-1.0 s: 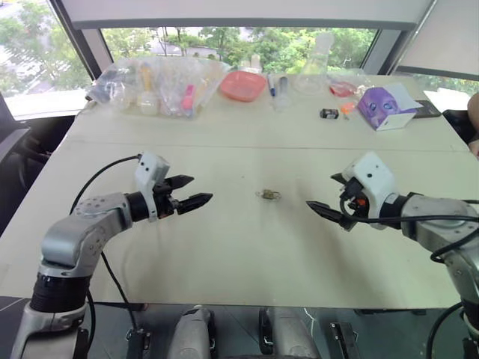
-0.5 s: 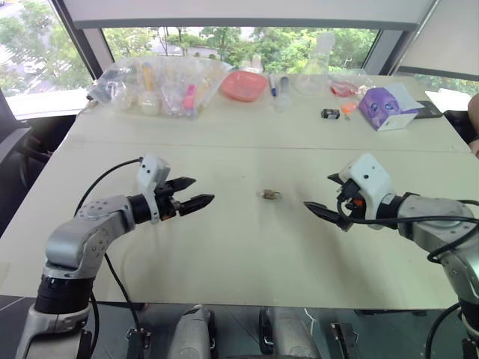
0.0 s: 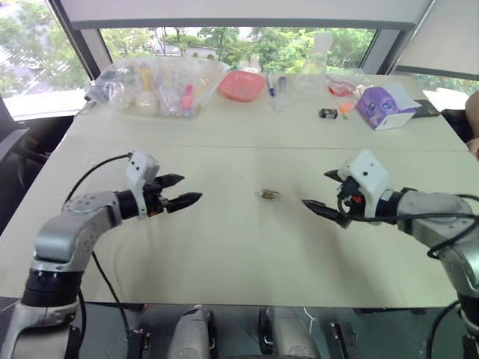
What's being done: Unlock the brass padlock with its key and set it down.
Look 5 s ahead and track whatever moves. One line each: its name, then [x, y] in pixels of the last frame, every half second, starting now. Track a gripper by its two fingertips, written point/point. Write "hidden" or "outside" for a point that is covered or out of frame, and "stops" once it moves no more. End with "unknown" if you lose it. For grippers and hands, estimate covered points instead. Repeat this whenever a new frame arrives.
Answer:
brass padlock: [271, 195] [271, 195] [270, 194] [263, 168] [255, 146] [255, 145] [258, 149] [258, 148] [255, 138] stops
small silver key: [260, 194] [260, 194] [258, 193] [251, 166] [244, 143] [243, 142] [246, 146] [245, 145] [242, 135] [242, 130] [242, 131]
left gripper: [185, 177]/[203, 194] [197, 181]/[207, 207] [202, 183]/[216, 208] [210, 161]/[225, 177] [227, 144]/[236, 153] [240, 141]/[243, 145] [245, 144]/[247, 147] [245, 143]/[247, 147] [242, 132]/[247, 142] [247, 129]/[254, 139] [248, 131]/[256, 138]
right gripper: [323, 174]/[302, 200] [276, 179]/[263, 203] [271, 180]/[263, 204] [260, 161]/[255, 172] [252, 139]/[248, 150] [251, 137]/[248, 149] [254, 141]/[250, 152] [254, 140]/[250, 151] [251, 131]/[247, 143] [250, 129]/[246, 145] [260, 120]/[248, 143]

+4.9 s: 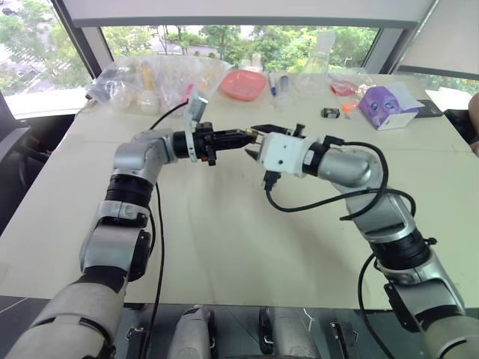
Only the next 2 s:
brass padlock: [257, 135] [256, 134] [257, 138] [271, 157] [286, 177]
left gripper: [248, 132]/[256, 139] [248, 129]/[255, 135] [249, 131]/[257, 138] [267, 151]/[272, 156] [285, 171]/[288, 174]
right gripper: [251, 127]/[245, 150] [298, 91]/[263, 119] [294, 108]/[262, 134] [303, 142]/[277, 171] [313, 177]/[292, 207]

